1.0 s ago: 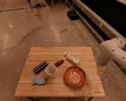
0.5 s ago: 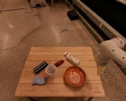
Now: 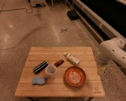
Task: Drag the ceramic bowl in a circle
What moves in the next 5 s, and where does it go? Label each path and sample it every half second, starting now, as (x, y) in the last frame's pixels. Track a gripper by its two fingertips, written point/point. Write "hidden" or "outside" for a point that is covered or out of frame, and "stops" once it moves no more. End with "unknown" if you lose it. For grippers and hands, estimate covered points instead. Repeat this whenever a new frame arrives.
red ceramic bowl: (75, 76) (75, 76) (75, 76) (75, 76) (75, 76) (75, 76) (76, 77) (77, 75) (80, 71) (81, 71) (82, 71)
robot's right gripper: (97, 73)/(93, 59) (97, 73)/(93, 59) (96, 75)/(92, 61) (93, 79)/(88, 66) (91, 83)/(85, 70) (89, 85)/(83, 72) (88, 85)/(81, 72) (85, 82)/(82, 76) (86, 82)/(83, 76) (86, 78)/(85, 78) (85, 80)/(85, 79)

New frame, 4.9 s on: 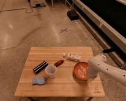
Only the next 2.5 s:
red ceramic bowl: (83, 71) (79, 72) (75, 74) (78, 74) (77, 74) (74, 74)
robot's right gripper: (86, 80)/(86, 79) (82, 82)/(82, 81) (78, 82)/(77, 81) (84, 82)/(83, 81) (82, 82)/(81, 81) (76, 81)/(75, 80)

